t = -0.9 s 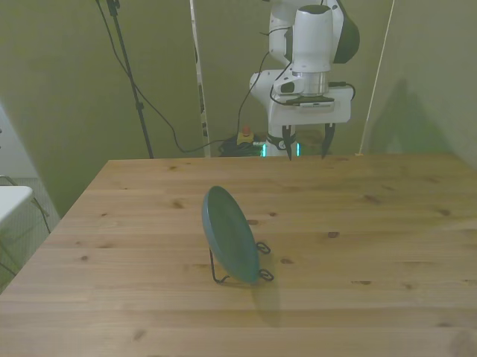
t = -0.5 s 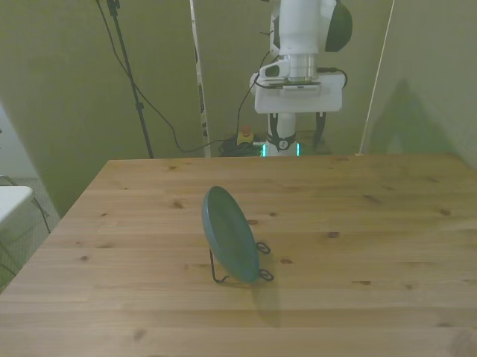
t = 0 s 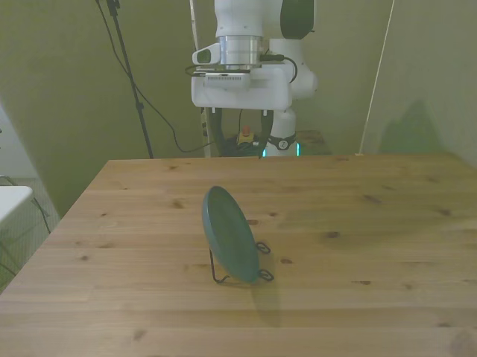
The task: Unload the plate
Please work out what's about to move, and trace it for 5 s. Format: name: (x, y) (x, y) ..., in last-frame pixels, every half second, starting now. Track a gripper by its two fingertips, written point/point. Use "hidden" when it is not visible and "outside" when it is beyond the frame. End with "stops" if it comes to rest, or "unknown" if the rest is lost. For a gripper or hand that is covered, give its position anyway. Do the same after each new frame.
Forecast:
teal plate: (230, 234) (230, 234) (230, 234) (230, 234) (230, 234) (230, 234) (230, 234) (236, 237) (262, 209) (288, 181) (318, 164)
black wire plate stand: (237, 256) (237, 256) (237, 256) (237, 256) (237, 256) (237, 256) (237, 256) (242, 259) (250, 258) (258, 257) (258, 257)
gripper: (224, 152)/(259, 156) (207, 153)/(244, 158) (187, 175)/(223, 185) (197, 185)/(236, 198) (200, 188)/(240, 203) (198, 188)/(237, 203) (206, 192)/(226, 200) (213, 195)/(217, 197) (214, 189)/(214, 189) (254, 140)/(254, 140) (283, 140)/(283, 140)

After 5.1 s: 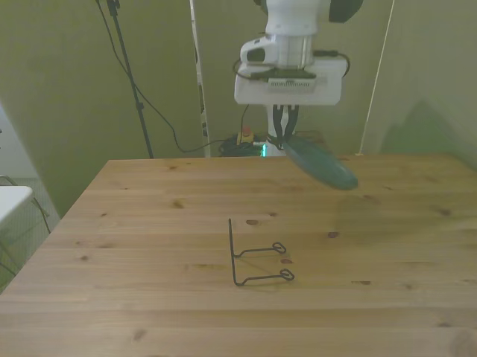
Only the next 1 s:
teal plate: (320, 163) (299, 197) (299, 201)
gripper: (280, 149)/(280, 149) (263, 187)/(263, 187) (262, 197)/(262, 197)

